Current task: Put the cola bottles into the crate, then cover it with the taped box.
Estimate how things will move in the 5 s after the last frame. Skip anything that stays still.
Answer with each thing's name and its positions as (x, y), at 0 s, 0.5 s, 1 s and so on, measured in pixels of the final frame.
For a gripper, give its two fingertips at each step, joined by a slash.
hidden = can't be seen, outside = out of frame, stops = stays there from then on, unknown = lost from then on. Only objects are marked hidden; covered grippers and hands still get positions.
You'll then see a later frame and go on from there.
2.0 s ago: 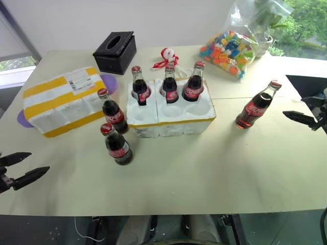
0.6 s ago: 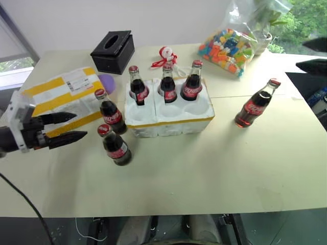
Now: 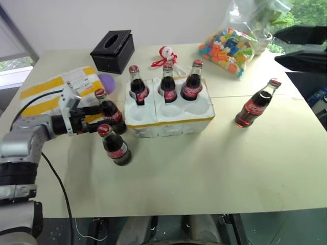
glass cola bottle: (111, 111) (113, 110) (104, 107) (115, 48) (153, 60) (169, 69) (169, 87) (171, 92) (173, 98) (174, 101) (174, 101)
glass cola bottle: (118, 144) (118, 144) (118, 144) (118, 144) (118, 144) (118, 144) (118, 144) (118, 144) (118, 144) (116, 140) (107, 116)
left gripper: (110, 108)/(118, 121) (115, 110)/(122, 121) (108, 112)/(115, 121) (122, 58)/(132, 74) (158, 69)/(166, 81) (174, 77)/(180, 89) (167, 92)/(172, 109) (141, 109)/(146, 129) (115, 126)/(119, 149) (105, 131)/(111, 154) (104, 112)/(113, 133)
right gripper: (273, 35)/(274, 59) (273, 36)/(273, 58) (269, 47)/(268, 71) (265, 58)/(262, 81) (279, 60)/(272, 82) (286, 61)/(276, 80) (286, 58)/(276, 77) (278, 59)/(269, 79) (269, 60)/(262, 80) (264, 61)/(259, 82) (262, 68)/(259, 91)

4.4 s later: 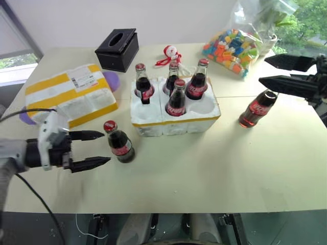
glass cola bottle: (118, 144) (109, 121) (100, 97) (102, 70) (129, 90) (143, 105) stops
glass cola bottle: (258, 105) (258, 105) (258, 105) (258, 105) (258, 105) (258, 105) (258, 105) (258, 105) (258, 104) (253, 95) (226, 74)
left gripper: (105, 134)/(111, 158) (104, 116)/(112, 137) (104, 97)/(114, 115) (110, 75)/(121, 90) (135, 88)/(141, 105) (137, 85)/(144, 105) (128, 100)/(128, 127) (141, 105)/(145, 132) (143, 103)/(147, 130) (145, 101)/(148, 129) (143, 101)/(147, 127)
right gripper: (264, 60)/(259, 80) (262, 67)/(259, 89) (261, 73)/(259, 98) (260, 77)/(258, 104) (262, 78)/(258, 104) (276, 76)/(266, 100) (302, 115)/(284, 126) (273, 113)/(252, 117) (263, 102)/(244, 104) (249, 89)/(234, 92) (220, 69)/(203, 75)

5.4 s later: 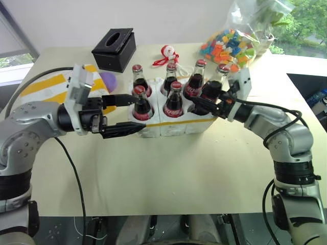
glass cola bottle: (209, 94) (204, 98) (197, 100) (202, 101) stops
white foam box with yellow tape: (66, 101) (66, 101) (66, 101) (66, 101) (66, 101) (67, 99) (67, 94) (65, 37) (148, 50) (166, 55) (176, 63)
left gripper: (141, 99)/(147, 125) (83, 113)/(98, 137) (9, 141)/(33, 164) (0, 148)/(5, 160) (13, 109)/(25, 120) (22, 108)/(30, 118) (24, 106)/(29, 112) (6, 55)/(10, 61) (83, 51)/(85, 57) (101, 50)/(102, 56) (108, 42)/(110, 67)
right gripper: (205, 89)/(191, 98) (233, 73)/(223, 86) (258, 63)/(253, 78) (256, 65)/(251, 82) (270, 64)/(264, 82) (278, 66)/(272, 85) (270, 78)/(265, 98) (264, 94)/(259, 116) (253, 98)/(248, 118) (251, 99)/(243, 118) (250, 97)/(242, 115)

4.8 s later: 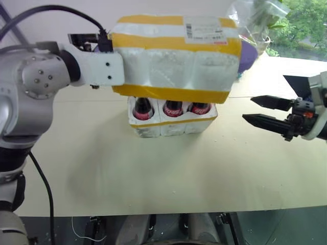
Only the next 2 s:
white foam box with yellow tape: (176, 59) (175, 69) (175, 78) (173, 82) (171, 85)
left gripper: (108, 39)/(110, 61) (108, 47)/(111, 77) (106, 57)/(111, 92) (98, 79)/(105, 110) (89, 99)/(96, 123)
right gripper: (250, 99)/(242, 116) (249, 96)/(241, 113) (249, 94)/(241, 111) (254, 96)/(246, 114) (258, 97)/(250, 116)

